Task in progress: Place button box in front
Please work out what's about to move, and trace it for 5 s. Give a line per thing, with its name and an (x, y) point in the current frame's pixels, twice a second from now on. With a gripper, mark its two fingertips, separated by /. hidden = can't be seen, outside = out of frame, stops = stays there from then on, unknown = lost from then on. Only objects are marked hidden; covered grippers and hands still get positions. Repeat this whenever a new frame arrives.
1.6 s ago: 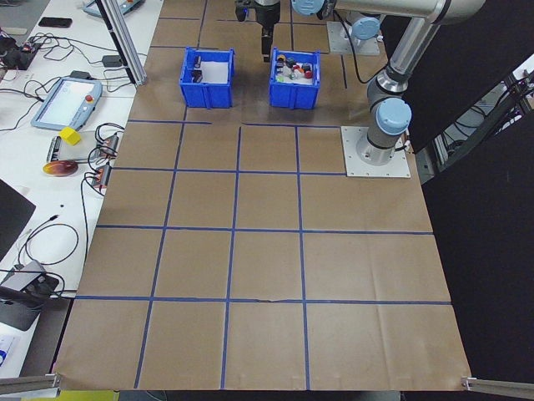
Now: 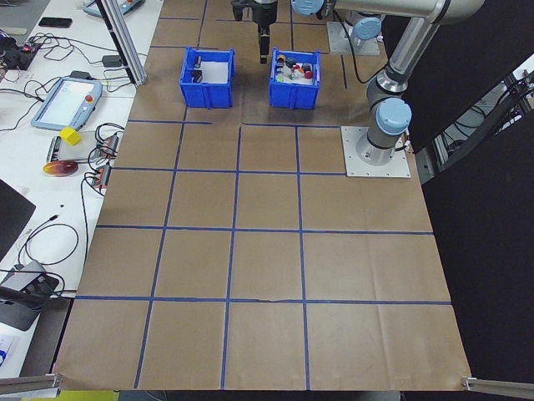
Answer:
blue bin with white foam: (207, 78) (207, 78) (207, 78) (207, 78) (207, 78) (207, 78) (204, 72) (204, 54) (205, 33) (205, 11) (221, 7)
blue bin of colorful buttons: (295, 79) (295, 79) (295, 79) (295, 79) (295, 79) (295, 79) (295, 79) (294, 78) (293, 77) (292, 76) (265, 67)
left gripper: outside outside outside (219, 56)/(239, 59) (222, 65)/(237, 67) (224, 73)/(234, 75) (225, 66)/(230, 67) outside outside outside outside
right gripper: (264, 63)/(264, 58) (274, 64)/(283, 64) (285, 65)/(303, 69) (294, 67)/(318, 73) (304, 70)/(327, 74) (313, 73)/(335, 76) (312, 74)/(334, 76) (312, 73)/(329, 75) (313, 72)/(323, 74) (313, 72)/(318, 73) (287, 61)/(291, 62)

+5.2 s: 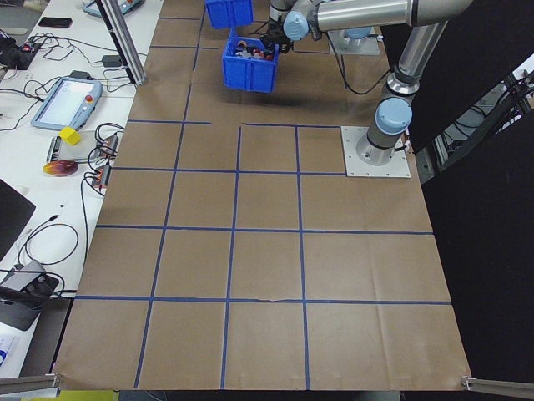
blue bin with white foam: (229, 6) hidden hidden hidden hidden (264, 8) (269, 19) (274, 29) (279, 38) (282, 45) (281, 52)
blue bin of colorful buttons: (251, 63) (228, 66) (211, 69) (209, 69) (208, 70) stops
left gripper: outside outside outside outside outside outside outside (292, 20)/(297, 20) (299, 28)/(303, 28) (302, 36)/(306, 36) (301, 44)/(305, 44)
right gripper: (273, 56)/(277, 57) (248, 58)/(253, 59) (231, 60)/(235, 61) (229, 62)/(233, 63) (227, 63)/(231, 64) (226, 61)/(234, 62) (225, 55)/(241, 58) (227, 51)/(248, 54) (246, 54)/(250, 50) (255, 56)/(253, 50) (255, 58)/(254, 52)

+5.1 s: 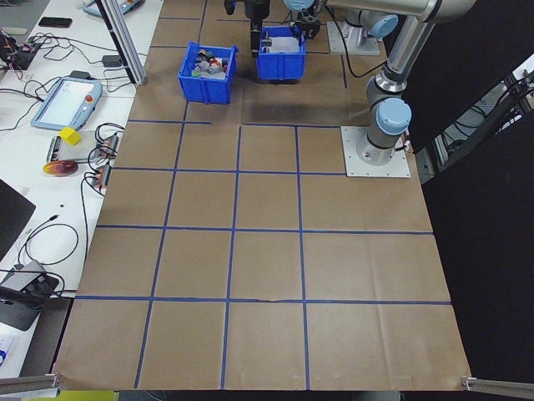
blue bin with white foam: (281, 53) (280, 59) (280, 65) (279, 67) stops
left gripper: (301, 46)/(305, 46) (300, 52)/(305, 52) (300, 58)/(304, 58) (296, 58)/(306, 59) (292, 54)/(308, 57) (287, 46)/(308, 49) (283, 31)/(303, 34) (278, 16)/(299, 19) outside outside outside

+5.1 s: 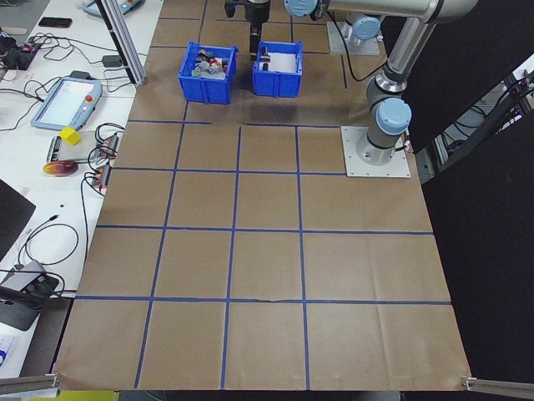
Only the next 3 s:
right gripper: (253, 61)/(254, 55) (255, 61)/(256, 55) (257, 61)/(258, 55) (260, 58)/(261, 53) stops

